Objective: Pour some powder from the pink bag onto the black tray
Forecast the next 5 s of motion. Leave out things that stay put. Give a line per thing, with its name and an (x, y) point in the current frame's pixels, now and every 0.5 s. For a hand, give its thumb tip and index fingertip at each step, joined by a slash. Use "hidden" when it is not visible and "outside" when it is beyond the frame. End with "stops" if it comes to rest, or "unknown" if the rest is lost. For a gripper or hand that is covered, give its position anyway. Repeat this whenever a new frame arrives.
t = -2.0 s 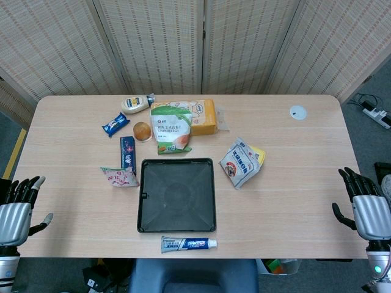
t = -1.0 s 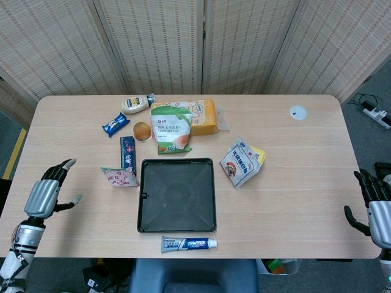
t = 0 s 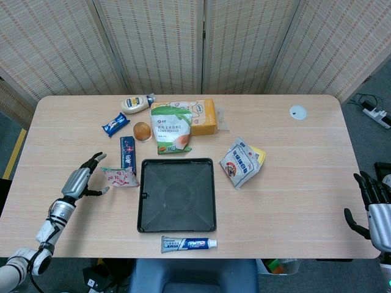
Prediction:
pink powder bag: (120, 177) (121, 177) (122, 176) (123, 175) (122, 175) (121, 175) (116, 169) (115, 167) (125, 174) (136, 181) (139, 184)
left robot hand: (108, 187)/(106, 154) (117, 189)/(115, 157) (124, 189)/(121, 158) (126, 188)/(122, 161) (125, 187)/(120, 164) (124, 186)/(118, 165) (120, 180)/(112, 160) (117, 176)/(110, 157) (123, 181)/(124, 163) (130, 186)/(138, 172) (132, 188)/(145, 177)
right robot hand: (346, 209)/(354, 174) (346, 209)/(355, 174) (347, 209)/(356, 174) (349, 209)/(358, 173) (349, 209)/(358, 173) (350, 210)/(359, 174) (349, 209)/(358, 173) (343, 207)/(351, 171) (340, 204)/(346, 169) (342, 205)/(350, 169) (344, 206)/(353, 171)

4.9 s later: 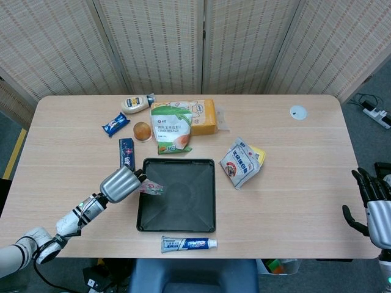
pink powder bag: (139, 184) (137, 183) (134, 185) (133, 186) (133, 187) (134, 186) (138, 183) (127, 174) (119, 174) (122, 180) (126, 181)
left robot hand: (133, 188)/(145, 177) (131, 187)/(144, 177) (130, 188)/(144, 180) (130, 189)/(144, 181) (131, 190)/(144, 183) (131, 190)/(145, 182) (131, 187)/(142, 174) (126, 183)/(126, 165) (120, 184)/(116, 164) (121, 190)/(120, 171) (124, 189)/(126, 169)
right robot hand: (344, 206)/(353, 171) (346, 206)/(354, 172) (347, 208)/(356, 173) (349, 208)/(358, 173) stops

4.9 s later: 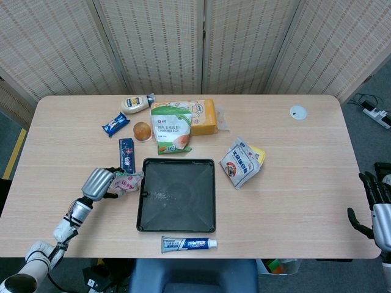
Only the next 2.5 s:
left robot hand: (125, 191)/(125, 172) (121, 183)/(127, 161) (116, 180)/(122, 156) (107, 177)/(110, 151) (85, 179)/(84, 150) (59, 198)/(54, 168)
right robot hand: (349, 208)/(359, 174) (351, 209)/(361, 174) (352, 208)/(362, 174) (354, 209)/(364, 174) (351, 209)/(360, 174) (341, 208)/(348, 173)

